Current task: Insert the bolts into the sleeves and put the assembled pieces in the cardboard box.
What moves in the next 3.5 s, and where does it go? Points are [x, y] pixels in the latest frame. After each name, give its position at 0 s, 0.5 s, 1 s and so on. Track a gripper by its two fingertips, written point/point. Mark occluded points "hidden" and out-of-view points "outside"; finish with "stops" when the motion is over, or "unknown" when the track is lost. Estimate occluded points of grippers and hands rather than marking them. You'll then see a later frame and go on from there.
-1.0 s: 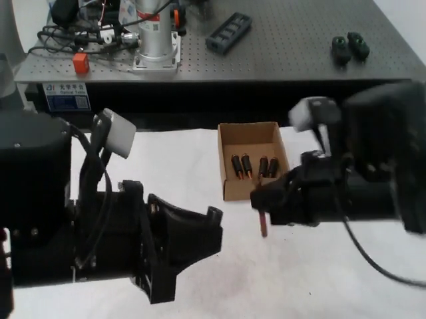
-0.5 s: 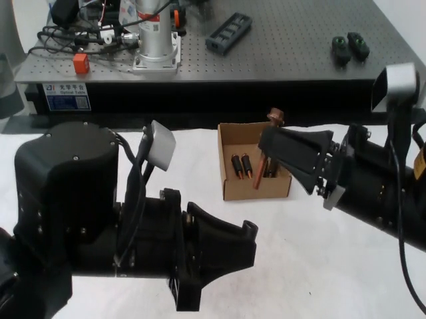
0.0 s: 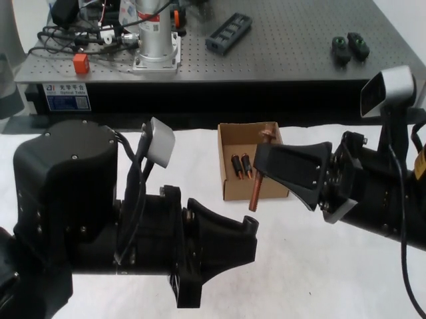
copper-colored bolt: [262, 166] [260, 175] [238, 194] [253, 148] [255, 160] [254, 167] stops
black sleeve: [246, 237] [249, 229] [236, 202] [253, 146] [254, 159] [253, 165] stops
left gripper: [254, 250]/[250, 241] [256, 242]/[251, 233] [245, 205]/[240, 197] [259, 148]/[251, 144] [259, 158]/[250, 157] [233, 184]/[225, 181] [202, 209]/[195, 203] [170, 234]/[164, 226]
right gripper: [256, 157]/[260, 159] [256, 164]/[260, 167] [264, 174]/[268, 169] [323, 144]/[326, 129] [342, 143]/[340, 126] [344, 175]/[342, 161] [345, 213]/[344, 202] [346, 250]/[346, 243]

